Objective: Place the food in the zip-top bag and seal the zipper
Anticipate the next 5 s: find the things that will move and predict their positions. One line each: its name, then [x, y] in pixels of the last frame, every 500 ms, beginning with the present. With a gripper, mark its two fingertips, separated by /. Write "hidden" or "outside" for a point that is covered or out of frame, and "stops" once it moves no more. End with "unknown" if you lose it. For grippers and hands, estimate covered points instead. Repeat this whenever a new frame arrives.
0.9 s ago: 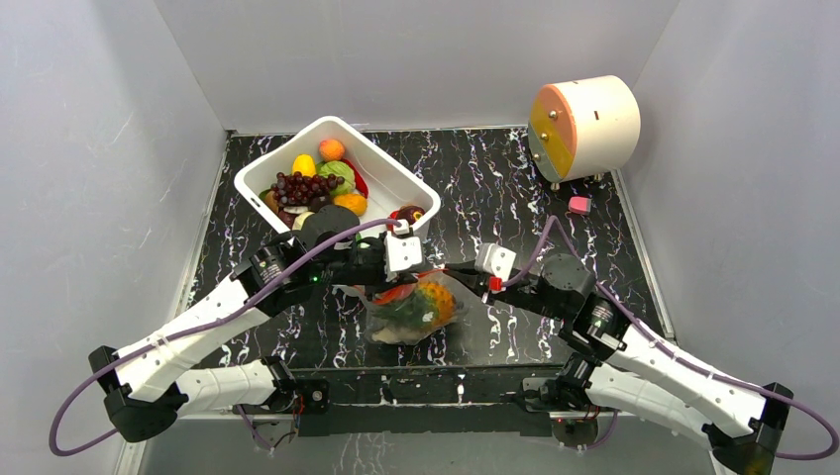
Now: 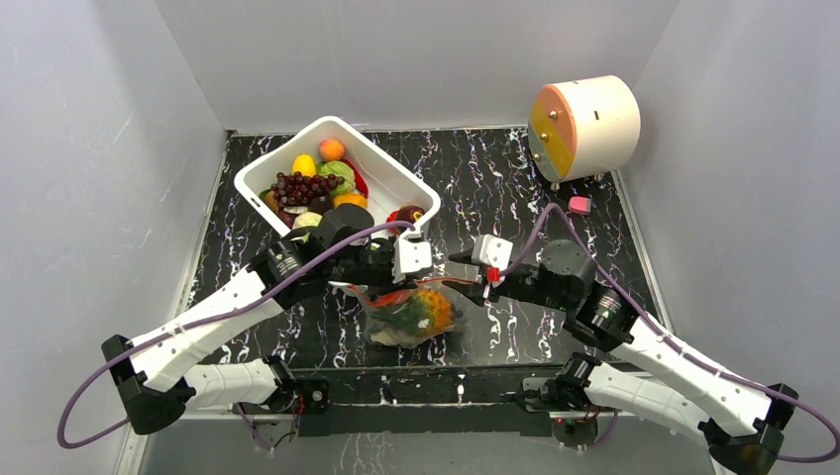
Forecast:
clear zip-top bag of toy food with red zipper: [412, 312] [414, 309] [415, 300] [411, 307] [411, 303] [425, 303] [430, 294] [434, 293] [440, 289] [465, 265] [480, 269]
robot's left gripper: [419, 282]/[419, 283] [425, 278]/[425, 279] [424, 267]/[424, 268] [412, 273]/[412, 274] [411, 270]/[411, 270] [438, 273]/[438, 274] [439, 276]/[439, 277] [423, 279]/[423, 280] [401, 285]/[401, 286] [402, 270]/[402, 271] [426, 249]/[427, 250]
robot's right gripper: [442, 279]/[447, 261] [426, 279]/[426, 279] [442, 264]/[442, 264] [444, 256]/[444, 256] [450, 258]/[455, 252] [450, 270]/[461, 240] [436, 275]/[436, 274] [448, 266]/[448, 266] [458, 253]/[458, 253] [472, 246]/[472, 246] [506, 232]/[506, 232]

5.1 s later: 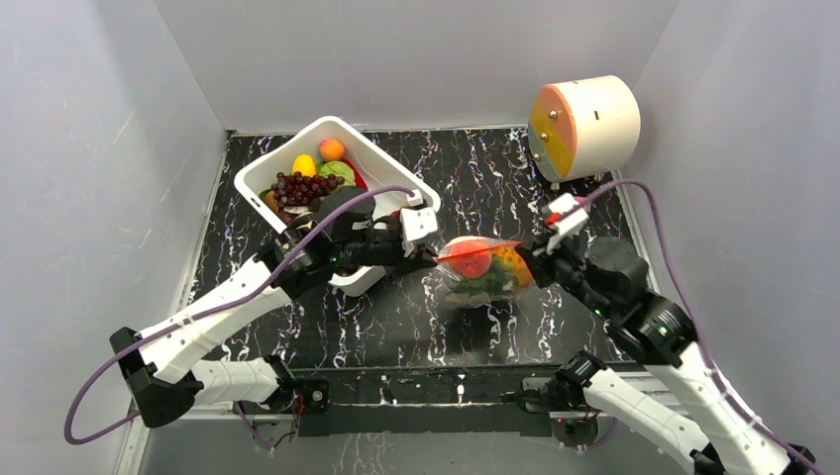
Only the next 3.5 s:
clear zip-top bag of toy food with red zipper: [484, 270] [500, 294] [514, 311] [519, 294] stops
robot's left gripper: [436, 260]/[436, 260] [455, 278]/[455, 279] [470, 266]/[470, 266] [470, 241]/[471, 242] [459, 213]/[480, 235] [420, 181]/[454, 200] [353, 204]/[391, 215] [340, 220]/[378, 230]
robot's right gripper: [518, 244]/[518, 244] [540, 250]/[554, 245] [531, 241]/[566, 231] [531, 239]/[573, 231] [568, 233]/[608, 237] [587, 233]/[624, 244] [537, 234]/[574, 244] [521, 224]/[557, 232]

